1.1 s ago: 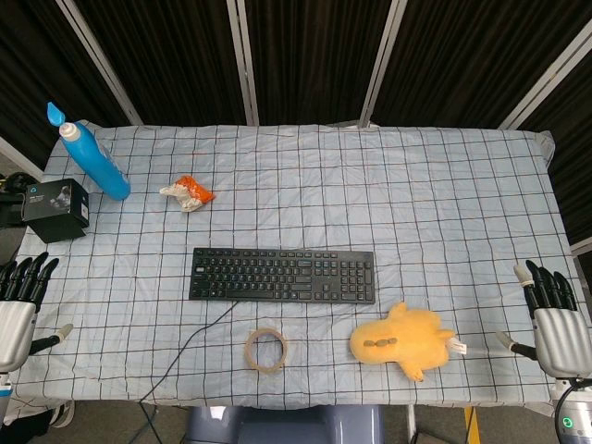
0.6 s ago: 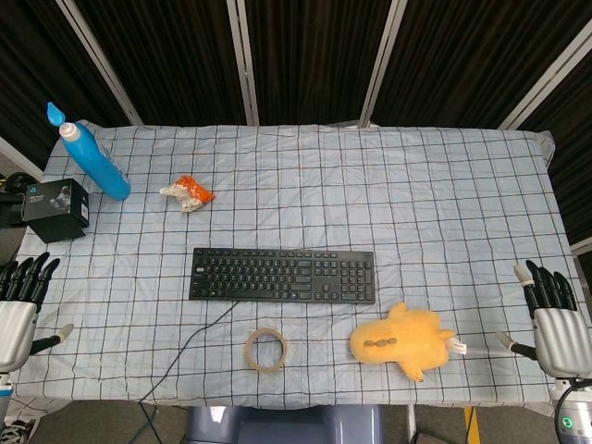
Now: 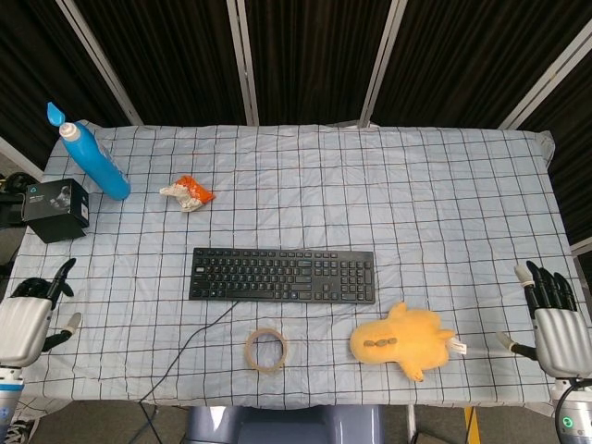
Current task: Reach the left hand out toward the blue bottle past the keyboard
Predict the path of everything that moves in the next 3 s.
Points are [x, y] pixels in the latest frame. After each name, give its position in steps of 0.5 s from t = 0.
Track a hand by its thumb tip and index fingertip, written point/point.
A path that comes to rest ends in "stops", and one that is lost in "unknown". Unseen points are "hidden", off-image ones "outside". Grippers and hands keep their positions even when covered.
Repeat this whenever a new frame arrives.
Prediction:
left robot hand: [79, 314]/[74, 259] [114, 330]/[132, 292] [149, 326]/[171, 293] [174, 320]/[192, 290] [179, 322]/[197, 291] [181, 325]/[196, 295] [179, 292]/[193, 256]

